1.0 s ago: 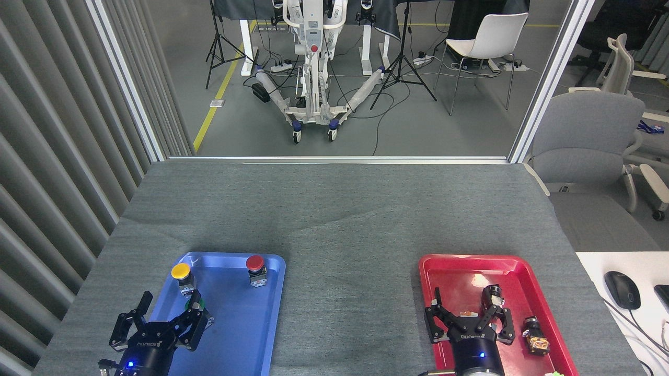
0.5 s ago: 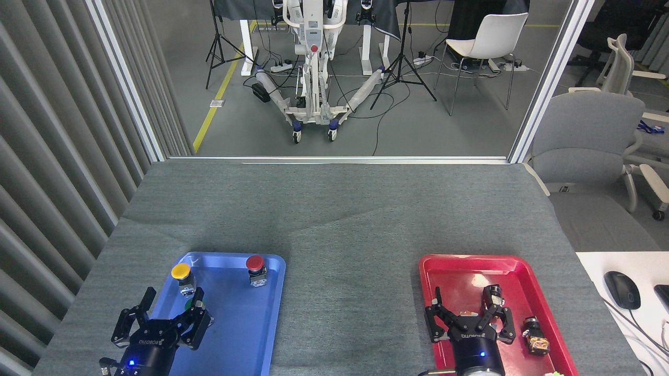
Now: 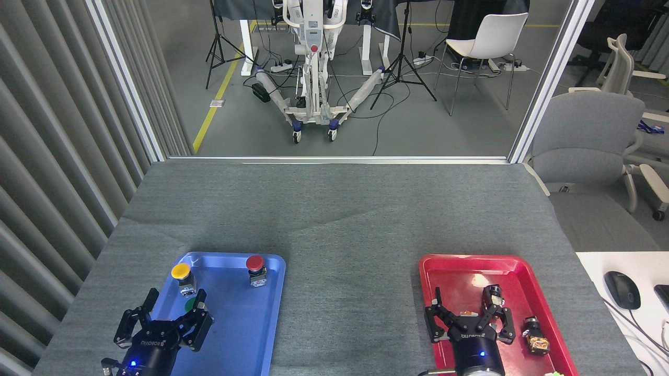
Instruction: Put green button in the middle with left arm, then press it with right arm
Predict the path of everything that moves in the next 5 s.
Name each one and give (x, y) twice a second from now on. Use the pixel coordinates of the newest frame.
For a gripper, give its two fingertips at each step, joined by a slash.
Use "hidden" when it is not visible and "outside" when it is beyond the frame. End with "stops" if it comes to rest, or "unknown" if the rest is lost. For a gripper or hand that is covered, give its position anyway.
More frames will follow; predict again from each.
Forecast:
robot's left gripper: (156, 287)/(199, 287) (156, 287)/(199, 287) (156, 288)/(199, 288) (157, 288)/(200, 287) (157, 288)/(200, 287) (158, 289)/(201, 289) (159, 301)/(202, 301) (163, 319)/(203, 320) (171, 311)/(210, 313) (185, 299)/(214, 301) (200, 301)/(200, 301)

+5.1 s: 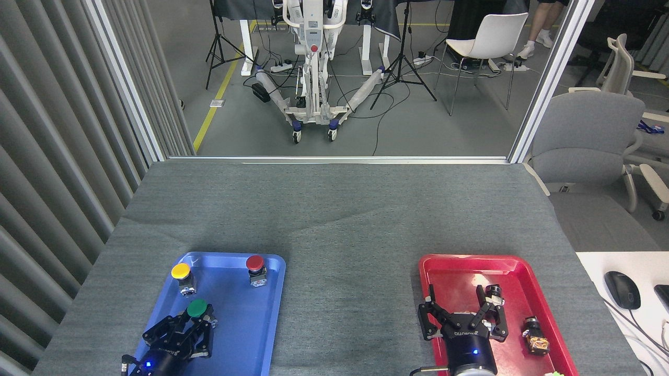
green push button: (201, 314) (237, 287) (342, 285) (358, 299) (356, 305) (358, 311) stops
robot's left gripper: (202, 301)/(202, 301) (239, 273)/(239, 273) (347, 270)/(347, 270) (363, 285)/(363, 285) (354, 287)/(366, 294) (343, 285)/(377, 307) (301, 280)/(339, 297) (216, 277)/(257, 284) (197, 284)/(239, 288) (197, 274)/(238, 279) (196, 277)/(238, 281)
robot's right gripper: (477, 288)/(433, 288) (479, 287)/(435, 287) (474, 286)/(430, 285) (475, 282)/(433, 279) (473, 280)/(431, 279) (471, 280)/(429, 280) (428, 276)/(411, 278) (372, 288)/(372, 288) (361, 302)/(361, 302) (364, 303)/(360, 304) (425, 274)/(383, 280)

